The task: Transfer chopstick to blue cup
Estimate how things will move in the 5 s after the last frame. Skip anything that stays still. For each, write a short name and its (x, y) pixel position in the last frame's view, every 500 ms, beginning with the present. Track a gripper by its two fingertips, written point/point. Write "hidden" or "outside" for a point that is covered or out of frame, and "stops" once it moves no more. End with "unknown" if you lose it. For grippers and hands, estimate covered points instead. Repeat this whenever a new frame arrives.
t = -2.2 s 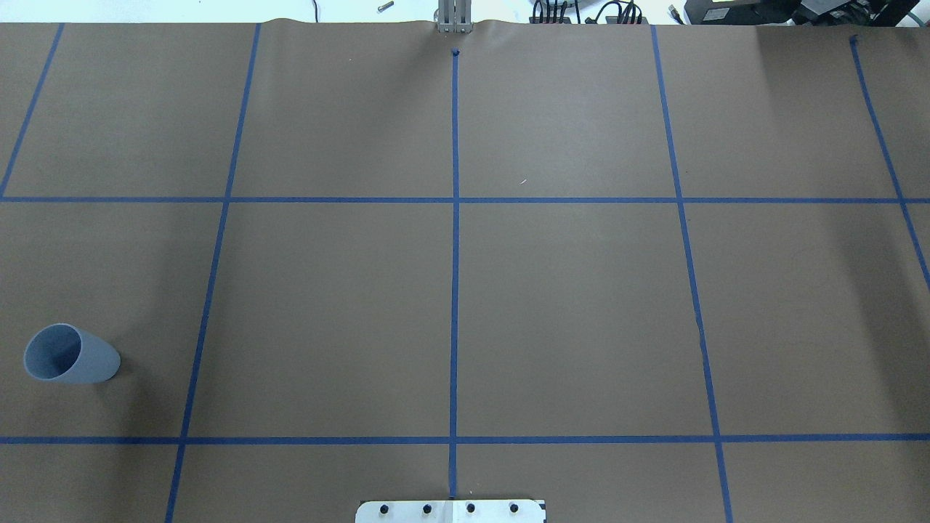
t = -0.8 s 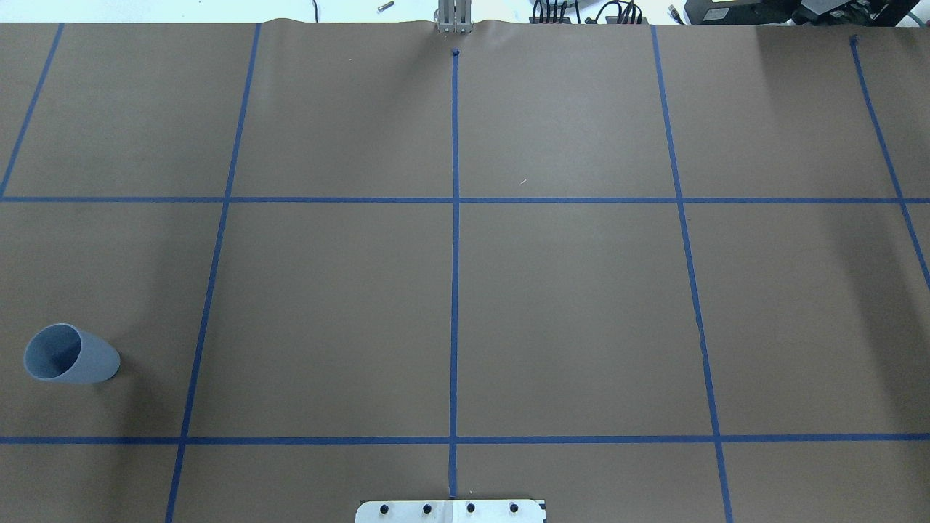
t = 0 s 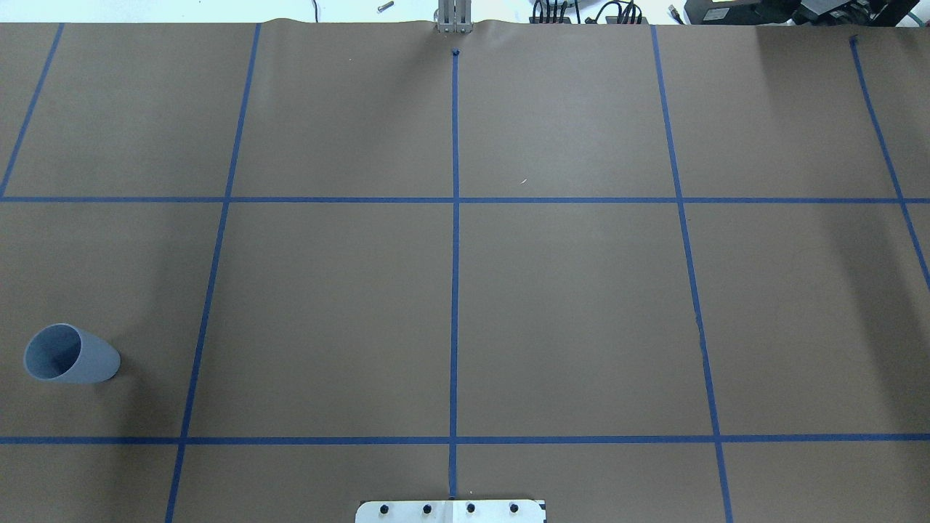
blue cup: (71, 354) (71, 354) (71, 354) (71, 354) (71, 354) (71, 354) (86, 346) (136, 292) (253, 207) (341, 199) (428, 191)
robot's left gripper: outside outside outside outside/(29, 318) (3, 339)/(51, 338) (25, 347)/(62, 347) (55, 347)/(57, 347) (90, 299)/(92, 299) (238, 205)/(241, 204) (373, 187)/(376, 186) (421, 188)/(423, 187)

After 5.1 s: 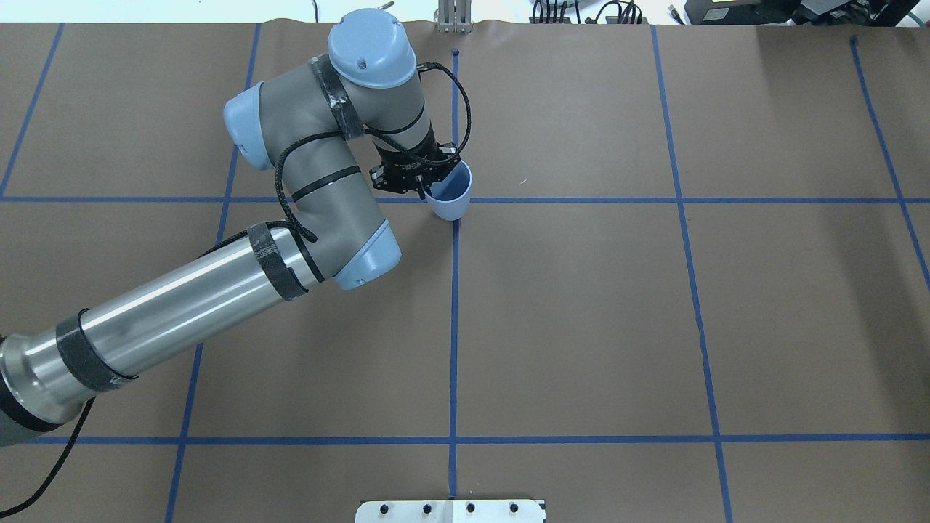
robot's left gripper: (423, 192)/(425, 191) (429, 205)/(432, 204) (398, 195)/(449, 179) (376, 174)/(432, 155) (373, 168)/(429, 149) (373, 168)/(429, 149) (372, 168)/(428, 149) (368, 169)/(424, 150) (367, 168)/(422, 149) (363, 165)/(419, 146) (358, 165)/(413, 146)

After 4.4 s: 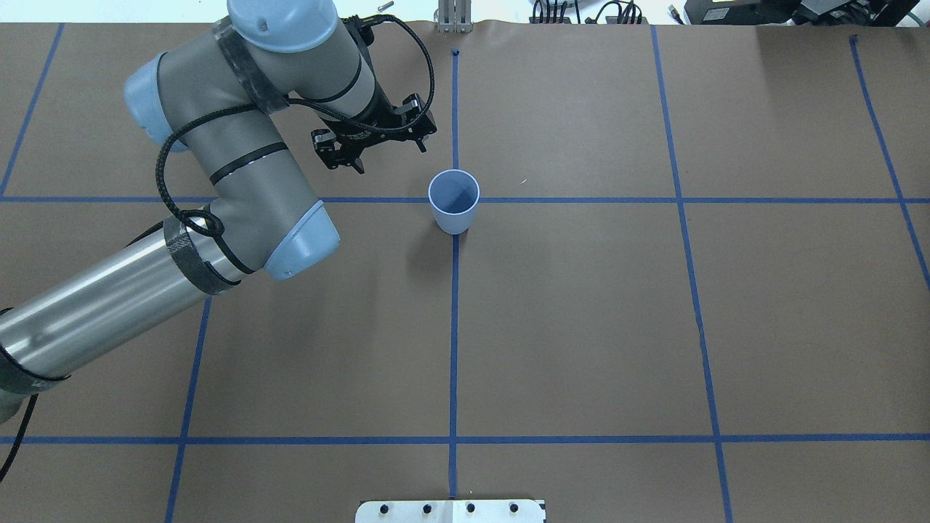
pink chopstick: hidden hidden hidden hidden hidden hidden hidden hidden (795, 58) (602, 82) (513, 97)
robot's left gripper: (363, 165)/(419, 146) (358, 165)/(414, 146) (357, 165)/(413, 146) (355, 166)/(411, 146) (355, 166)/(411, 147) (353, 167)/(409, 148) (341, 164)/(398, 145) (244, 115)/(302, 102) (103, 82)/(163, 79) (42, 85)/(103, 86) (32, 93)/(93, 95)
robot's right gripper: outside outside outside outside outside outside outside outside outside (637, 7)/(645, 9) (520, 48)/(527, 50)

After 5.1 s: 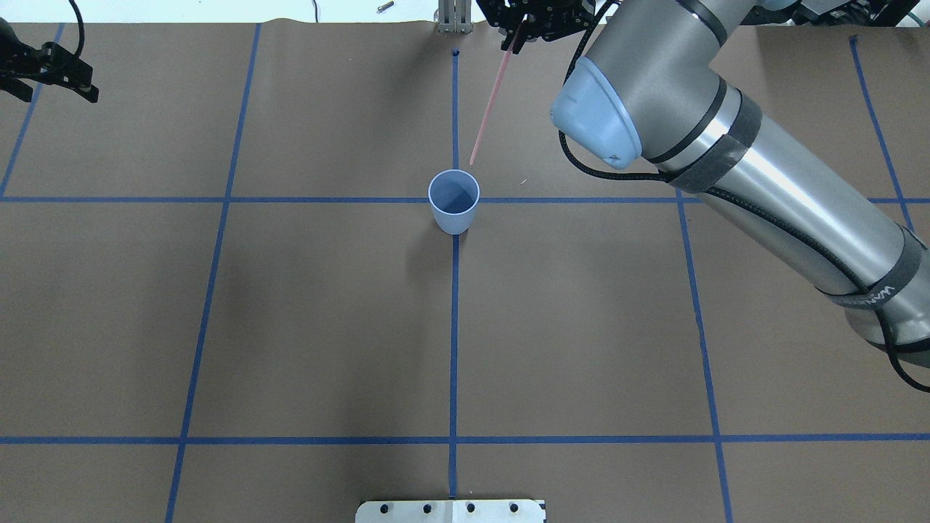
pink chopstick: (494, 99) (481, 127) (469, 152) (462, 165) stops
robot's left gripper: (31, 94)/(92, 95) (29, 95)/(90, 96) (28, 95)/(90, 96) (28, 96)/(89, 97) (26, 96)/(87, 96) (6, 90)/(69, 89) outside/(12, 93) outside outside outside outside
robot's right gripper: (511, 49)/(518, 51) (492, 81)/(499, 82) (479, 115)/(486, 116) (471, 130)/(478, 130) (451, 132)/(496, 137) (545, 109)/(612, 108) (774, 86)/(844, 72) outside outside outside outside

